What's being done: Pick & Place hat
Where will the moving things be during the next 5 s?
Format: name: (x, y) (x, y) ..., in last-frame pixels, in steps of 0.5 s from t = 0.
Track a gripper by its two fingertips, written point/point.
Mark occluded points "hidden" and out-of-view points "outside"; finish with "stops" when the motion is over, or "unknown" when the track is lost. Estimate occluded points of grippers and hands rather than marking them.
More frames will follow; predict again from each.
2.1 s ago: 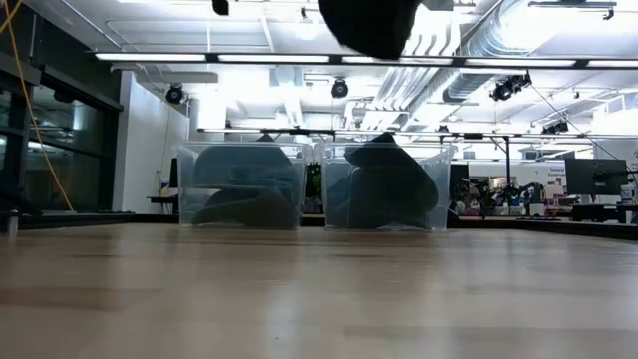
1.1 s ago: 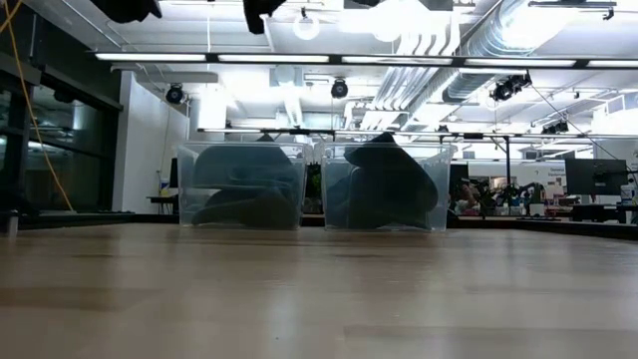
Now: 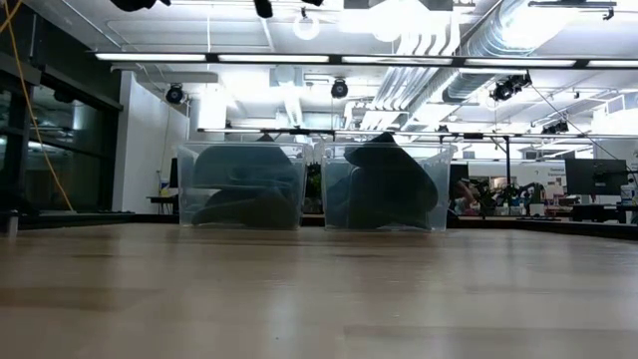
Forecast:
dark folded beanie hat: hidden hidden hidden hidden (329, 10) (344, 21) (370, 42) (387, 42) stops
robot's left gripper: outside outside outside outside outside outside (367, 29)/(367, 29) (379, 30)/(379, 30) (381, 27)/(381, 27) stops
robot's right gripper: outside outside outside outside outside outside outside (420, 5)/(419, 2) (391, 23)/(392, 14) (389, 37)/(396, 31) (391, 39)/(392, 38)

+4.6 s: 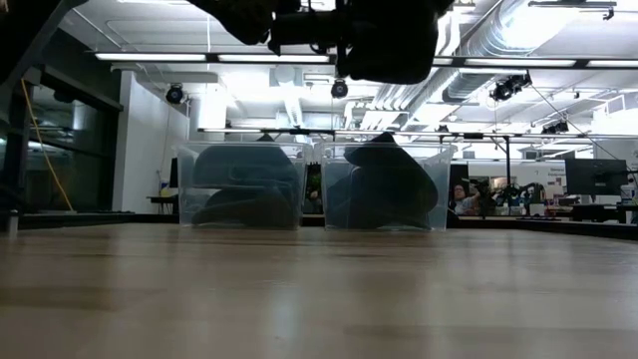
dark folded beanie hat: (391, 39) (391, 43) (392, 47) (399, 53) (399, 64) (390, 86) (383, 103) (385, 103) (387, 112) (387, 124) (386, 134)
robot's left gripper: (385, 22)/(385, 22) (384, 25)/(384, 23) (381, 37)/(384, 24) (374, 42)/(383, 26) (331, 45)/(339, 32) (321, 57)/(324, 42) (326, 63)/(328, 48) (337, 60)/(339, 44) stops
robot's right gripper: (390, 39)/(397, 35) (391, 39)/(392, 39) (395, 49)/(396, 49) (406, 58)/(407, 58) (403, 70)/(404, 70) (391, 100)/(391, 100) (389, 109)/(389, 111) (392, 110)/(392, 112) (394, 118)/(394, 120) (393, 131)/(393, 133) (398, 136)/(398, 137)

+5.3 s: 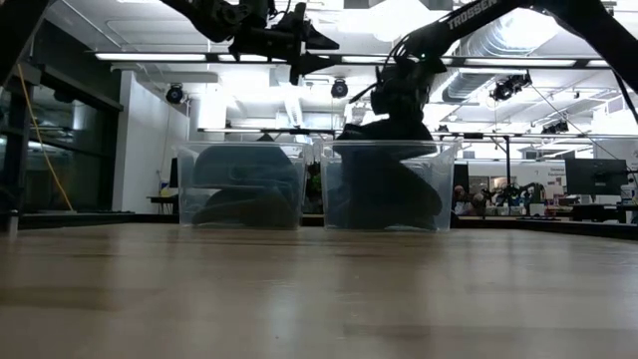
dark folded beanie hat: (386, 140) (391, 144) (388, 146) (389, 147) (389, 147) (386, 155) (382, 164) stops
robot's left gripper: (336, 61)/(339, 46) (335, 63)/(339, 47) (336, 61)/(339, 45) (334, 65)/(339, 50) (320, 84)/(328, 73) (314, 86)/(322, 75) (314, 86)/(322, 75) (314, 86)/(322, 75) (314, 73)/(317, 59) (312, 59)/(313, 41) (287, 40)/(288, 18)
robot's right gripper: (392, 147)/(392, 149) (397, 150)/(400, 156) (398, 135)/(401, 142) (386, 102)/(387, 104) (369, 115)/(369, 115) (370, 154)/(370, 154) (372, 174)/(372, 174) (374, 145)/(374, 145) (376, 124)/(376, 124) (382, 78)/(382, 78) (407, 63)/(407, 63)

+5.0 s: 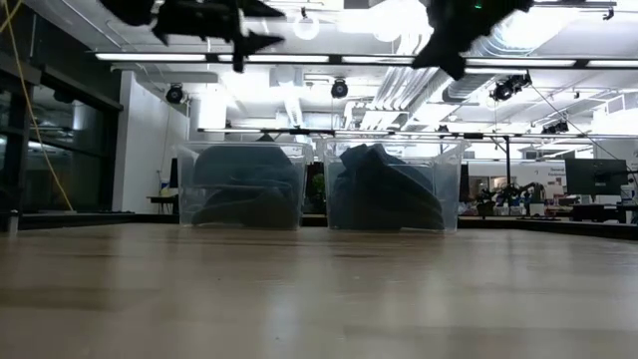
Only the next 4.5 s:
robot's left gripper: (287, 40)/(288, 18) (253, 42)/(252, 15) (210, 59)/(207, 30) (180, 39)/(173, 9) (168, 48)/(161, 18) (169, 51)/(163, 21) (171, 50)/(164, 20) (174, 106)/(178, 84) (173, 118)/(178, 98) (173, 117)/(178, 97)
robot's right gripper: (407, 63)/(407, 63) (467, 53)/(467, 53) (513, 46)/(513, 46) (521, 46)/(521, 46) (530, 32)/(530, 32) (507, 25)/(507, 25) (496, 54)/(496, 54) (497, 101)/(497, 101) (500, 100)/(500, 101) (487, 114)/(487, 115)

